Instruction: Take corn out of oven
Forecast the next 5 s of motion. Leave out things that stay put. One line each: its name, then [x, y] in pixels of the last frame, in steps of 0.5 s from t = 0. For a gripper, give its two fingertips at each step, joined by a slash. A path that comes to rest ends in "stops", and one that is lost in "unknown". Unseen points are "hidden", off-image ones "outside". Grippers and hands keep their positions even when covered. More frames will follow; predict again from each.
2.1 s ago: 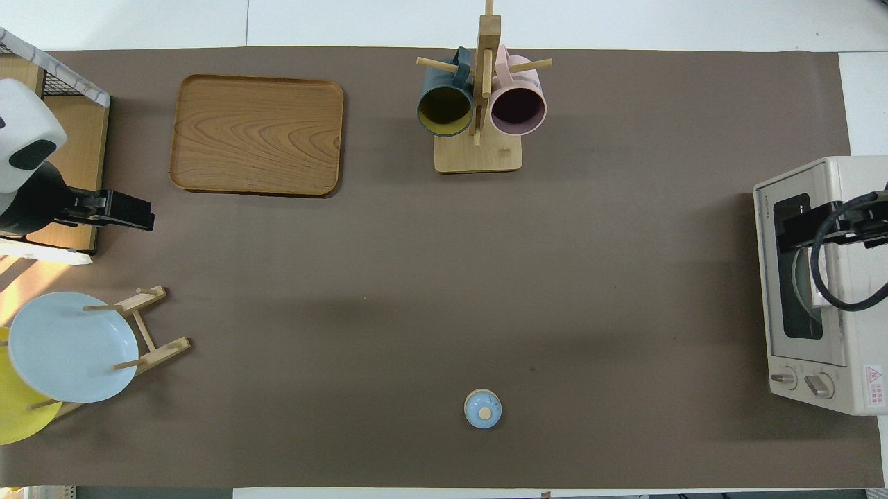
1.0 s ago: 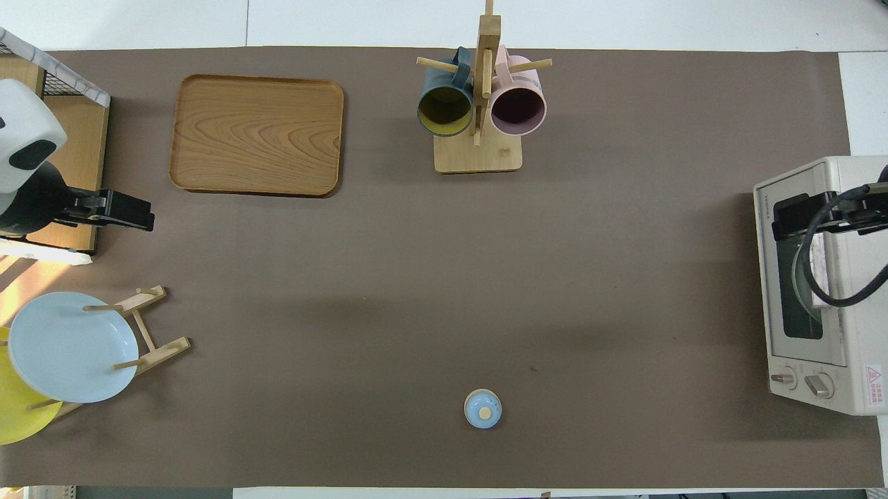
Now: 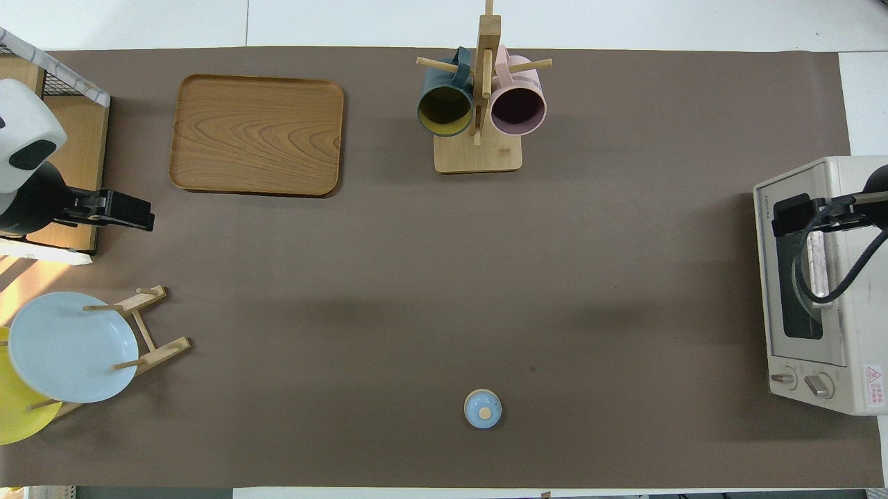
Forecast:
oven door with glass window: [798, 263] [798, 263] [798, 263] [798, 263] [793, 263] [750, 267] [727, 271] [720, 272] stops
pale green plate: [838, 273] [838, 273] [838, 273] [838, 273] [838, 273] hidden hidden hidden hidden hidden [790, 272]
robot's right gripper: [841, 224]/[781, 230] [811, 237]/[809, 237] [820, 244]/[820, 244] [825, 248]/[825, 248] [813, 248]/[813, 248] [725, 250]/[725, 250] [679, 253]/[678, 253] [664, 256]/[664, 256] [654, 252]/[652, 252] [742, 264]/[708, 261] [752, 273]/[714, 273]

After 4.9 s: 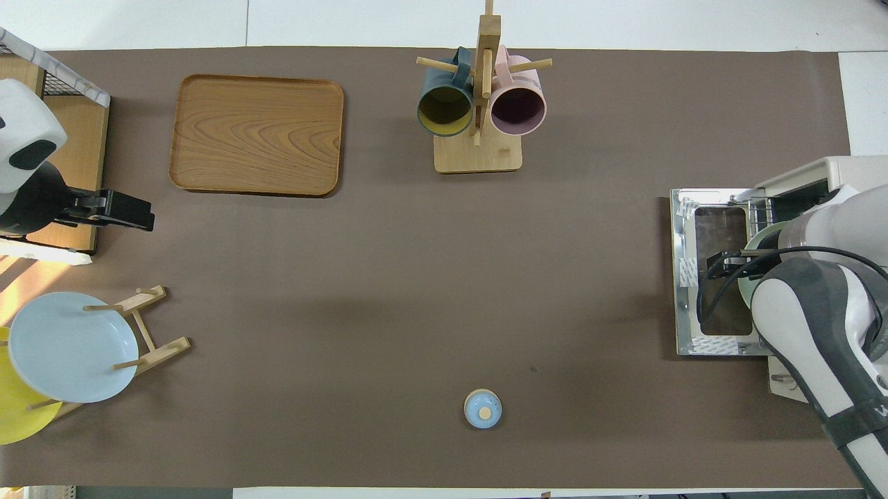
pale green plate: [790, 272] [790, 272] [779, 269] hidden [613, 273] [502, 279] [490, 282] stops
yellow corn cob: hidden hidden hidden hidden [626, 266] [517, 277] [503, 282] hidden [501, 283] stops
robot's left gripper: [144, 220]/[73, 217] [144, 220]/[73, 217] [144, 219]/[73, 217] [144, 219]/[72, 217] [144, 219]/[72, 216] [143, 219]/[71, 217] [143, 217]/[70, 216] [151, 209]/[79, 208] [291, 220]/[228, 213] [432, 235]/[375, 227] [491, 256]/[437, 247]
robot's right gripper: [749, 273]/[711, 272] [758, 276]/[724, 276] [736, 277]/[733, 278] [652, 280]/[651, 280] [526, 284]/[525, 284] [453, 278]/[452, 278] [449, 272]/[423, 270] [509, 242]/[509, 242] [609, 247]/[609, 247] [649, 256]/[648, 256] [669, 263]/[668, 263]

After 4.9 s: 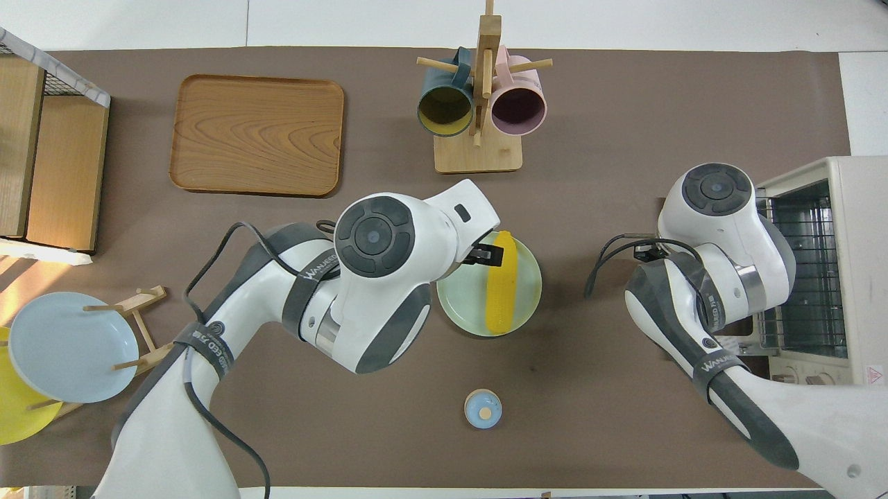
oven door with glass window: [723, 272] [738, 269] [794, 264] stops
yellow corn cob: [501, 283] [501, 283] [505, 281] [505, 281] [505, 281] [492, 275] [459, 252] [377, 218] [272, 176] [245, 128] [253, 121]
robot's left gripper: [484, 251]/[430, 242] [523, 290]/[473, 278] [532, 290]/[481, 279] [527, 289]/[477, 281] [526, 293]/[477, 287] [512, 287]/[485, 284] [492, 264]/[465, 263] [366, 211]/[334, 212] [244, 160]/[215, 164] [262, 125]/[237, 129] [265, 125]/[240, 128]
robot's right gripper: [668, 263]/[667, 263] [710, 258]/[710, 258] [831, 254]/[830, 254] [814, 232]/[814, 232] [799, 237]/[775, 238] [820, 225]/[748, 232] [816, 223]/[743, 230] [822, 222]/[749, 228] [827, 221]/[753, 228] [856, 224]/[779, 228] [852, 224]/[775, 228]

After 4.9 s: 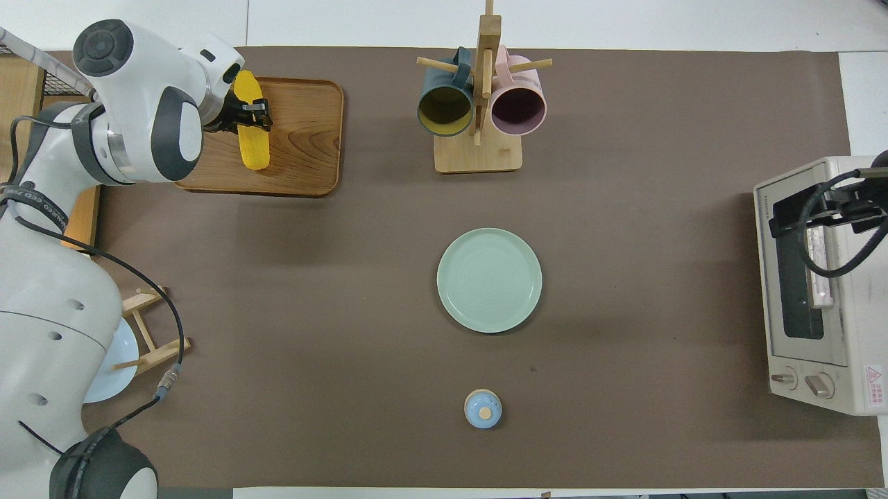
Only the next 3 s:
robot's left gripper: [263, 123]/[238, 127] [272, 121]/[226, 126] [230, 110]/[176, 117] [161, 147]/[92, 154] [134, 221]/[63, 230] [148, 225]/[78, 233] [144, 225]/[74, 233]

